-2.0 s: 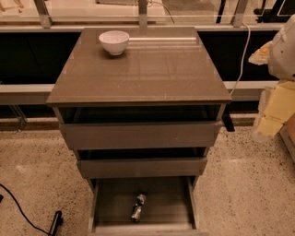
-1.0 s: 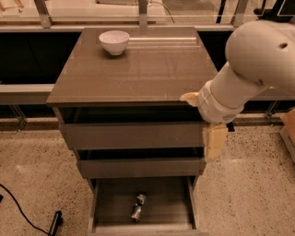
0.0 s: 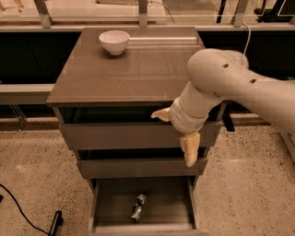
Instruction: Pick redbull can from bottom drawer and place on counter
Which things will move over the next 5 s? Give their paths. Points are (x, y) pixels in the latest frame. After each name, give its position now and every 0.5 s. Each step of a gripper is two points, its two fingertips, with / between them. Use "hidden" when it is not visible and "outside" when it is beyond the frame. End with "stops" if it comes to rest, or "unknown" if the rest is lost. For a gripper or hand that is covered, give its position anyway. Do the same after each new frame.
robot gripper: (151, 116)/(189, 166) (140, 127)/(181, 174) (138, 128)/(182, 173) (127, 157)/(177, 184) (122, 175)/(174, 192) (119, 177)/(169, 193) (112, 192)/(159, 201) (108, 197)/(152, 204) (106, 198)/(150, 203) (109, 199)/(152, 205) (118, 201)/(157, 210)

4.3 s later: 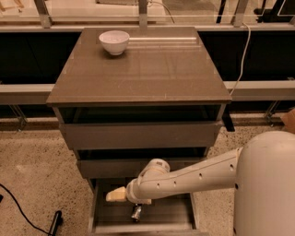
dented Red Bull can: (139, 207) (139, 207) (139, 207) (139, 207) (139, 207) (139, 207) (138, 207) (136, 206) (135, 204) (132, 202) (130, 200)
robot gripper: (106, 199)/(150, 203) (115, 200)/(155, 208) (121, 201)/(159, 209) (124, 201)/(159, 210) (124, 204)/(156, 213) (124, 207)/(153, 216) (127, 210)/(146, 216) (129, 211)/(139, 214) (128, 209)/(137, 212) (125, 206)/(133, 211) (122, 202)/(130, 209)

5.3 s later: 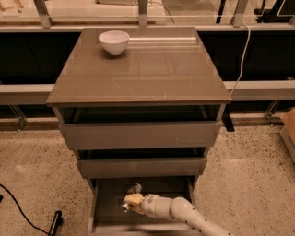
dented Red Bull can: (131, 198) (130, 197) (130, 196) (131, 198) (131, 199) (140, 181) (147, 165) (153, 147) (155, 143) (159, 131) (166, 105)
robot gripper: (124, 200)/(130, 207) (123, 199)/(130, 207) (124, 199)/(130, 206) (124, 203)/(131, 208) (125, 206)/(131, 211) (135, 187)/(140, 193) (142, 169)/(148, 176) (147, 150)/(154, 160) (149, 147)/(157, 156) (153, 135)/(162, 145) (160, 107)/(171, 120)

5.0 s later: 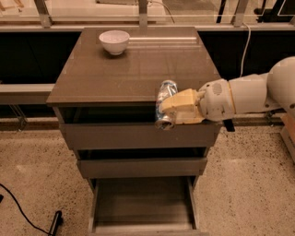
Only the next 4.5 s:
dented Red Bull can: (166, 105) (170, 79) (178, 62) (180, 59) (180, 60) (177, 63) (176, 65) (173, 65) (171, 66) (169, 69)
robot gripper: (160, 107)/(171, 120) (162, 81)/(176, 94) (169, 54)/(183, 70) (170, 50)/(183, 67) (171, 52)/(183, 69) (168, 56)/(180, 73) (166, 58)/(177, 75) (165, 57)/(176, 74) (161, 53)/(177, 77) (157, 46)/(179, 82)

